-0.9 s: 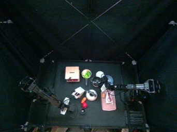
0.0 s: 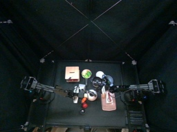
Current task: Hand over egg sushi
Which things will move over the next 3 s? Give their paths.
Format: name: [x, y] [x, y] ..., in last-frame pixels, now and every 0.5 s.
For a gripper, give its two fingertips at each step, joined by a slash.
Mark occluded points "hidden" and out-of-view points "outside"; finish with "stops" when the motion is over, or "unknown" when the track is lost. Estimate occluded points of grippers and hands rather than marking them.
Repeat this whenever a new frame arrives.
egg sushi: [85, 96] [86, 96] [87, 95] [89, 92] [91, 90] stops
robot's left gripper: [84, 94]/[83, 100] [86, 92]/[85, 97] [85, 94]/[84, 100] [87, 89]/[87, 95] [89, 88]/[89, 94] [91, 89]/[91, 94] [91, 88]/[91, 94]

